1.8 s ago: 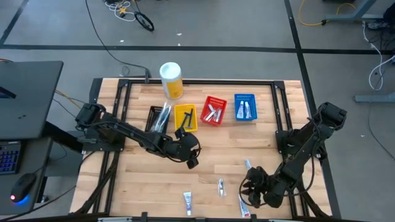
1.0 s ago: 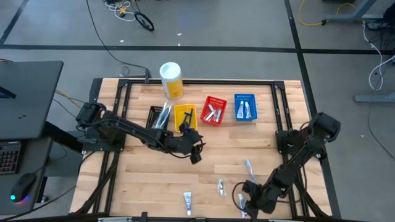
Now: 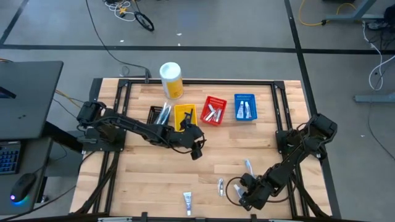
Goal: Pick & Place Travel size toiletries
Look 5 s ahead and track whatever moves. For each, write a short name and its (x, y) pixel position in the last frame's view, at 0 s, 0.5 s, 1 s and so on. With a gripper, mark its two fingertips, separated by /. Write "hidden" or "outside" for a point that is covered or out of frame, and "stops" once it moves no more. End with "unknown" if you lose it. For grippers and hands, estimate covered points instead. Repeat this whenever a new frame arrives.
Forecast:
small toothpaste tube: (241, 195) (240, 187) (239, 178) (240, 154) (242, 131) (244, 110) stops
robot's right gripper: (243, 198)/(247, 193) (243, 194)/(246, 191) (241, 181)/(241, 181) (250, 124)/(250, 124) (245, 109)/(246, 109) (246, 108)/(248, 106) (232, 125)/(234, 122) (231, 152)/(232, 148) (237, 157)/(239, 154) (253, 173)/(255, 170) (251, 172)/(253, 170)

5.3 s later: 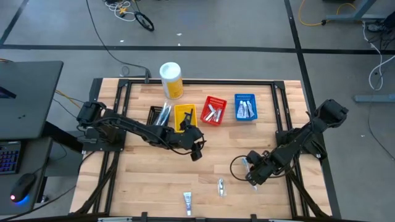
wrapped blue toothbrush: (250, 174) (250, 174) (249, 171) (241, 163) (228, 149) (225, 145) (220, 143) (206, 138) (186, 129) (167, 120) (161, 118)
robot's left gripper: (204, 134)/(206, 140) (204, 134)/(206, 140) (204, 134)/(206, 141) (204, 134)/(206, 141) (209, 140)/(210, 147) (216, 139)/(217, 146) (221, 138)/(221, 146) (220, 138)/(220, 141) (212, 137)/(212, 139) (170, 115)/(171, 116) (154, 120)/(155, 120)
robot's right gripper: (251, 171)/(252, 169) (251, 173)/(252, 171) (248, 170)/(250, 167) (240, 164)/(241, 163) (226, 140)/(227, 139) (223, 144)/(223, 143) (219, 141)/(219, 140) (213, 139)/(213, 137) (218, 140)/(219, 135) (224, 154)/(224, 150) (225, 154)/(225, 150)

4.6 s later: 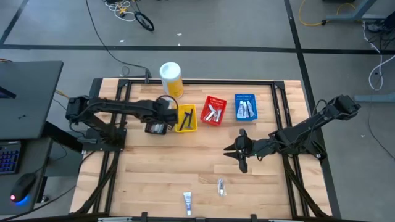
robot's left gripper: (161, 115)/(162, 115) (155, 123)/(156, 124) (155, 122)/(159, 124) (168, 116)/(173, 119) (191, 146)/(193, 152) (193, 159)/(194, 165) (195, 161)/(196, 166) stops
robot's right gripper: (224, 154)/(224, 150) (225, 154)/(225, 150) (225, 154)/(225, 150) (225, 154)/(225, 150) (225, 156)/(225, 152) (223, 173)/(222, 168) (226, 192)/(221, 186) (222, 190)/(217, 185) (219, 189)/(215, 184) stops

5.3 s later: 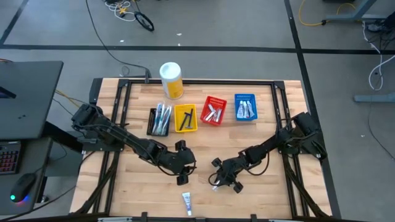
wrapped silver nail clipper: (217, 184) (208, 160) (209, 120) (211, 111) stops
robot's right gripper: (218, 186)/(216, 183) (210, 172)/(209, 170) (208, 114)/(209, 112) (211, 109)/(214, 104) (205, 127)/(206, 122) (208, 164)/(208, 158) (210, 169)/(210, 163) stops

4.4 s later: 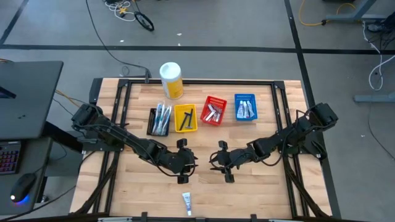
robot's left gripper: (198, 159)/(198, 165) (198, 159)/(198, 165) (201, 163)/(201, 169) (184, 187)/(181, 193) (189, 193)/(184, 201) (188, 193)/(183, 203) (189, 196)/(186, 201) (189, 196)/(189, 197) (190, 192)/(188, 197) (185, 197)/(184, 204) (180, 201)/(185, 206)
robot's right gripper: (211, 169)/(210, 163) (211, 169)/(210, 163) (215, 180)/(213, 173) (213, 176)/(212, 169) (213, 176)/(212, 169) (213, 176)/(212, 169) (213, 176)/(212, 169) (213, 176)/(212, 169) (213, 176)/(212, 169) (213, 176)/(212, 169) (215, 180)/(213, 174)

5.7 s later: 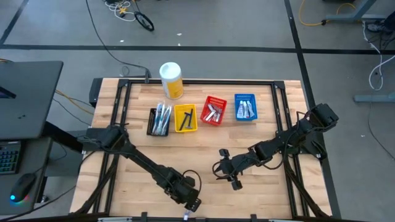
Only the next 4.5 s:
small toothpaste tube: (188, 208) (187, 207) (191, 198) hidden hidden hidden hidden (222, 148) (244, 122) (246, 115)
robot's left gripper: (184, 204)/(191, 209) (186, 202)/(191, 206) (192, 194)/(193, 195) (198, 167)/(198, 167) (209, 148)/(209, 148) (212, 147)/(212, 147) (213, 148)/(213, 149) (212, 145)/(214, 149) (213, 144)/(215, 148) (213, 141)/(215, 145)
robot's right gripper: (217, 180)/(215, 173) (215, 178)/(213, 171) (215, 177)/(213, 171) (222, 170)/(221, 163) (215, 149)/(217, 143) (215, 149)/(216, 145) (216, 148)/(216, 147) (221, 148)/(221, 147) (245, 114)/(246, 113) (252, 107)/(253, 107)

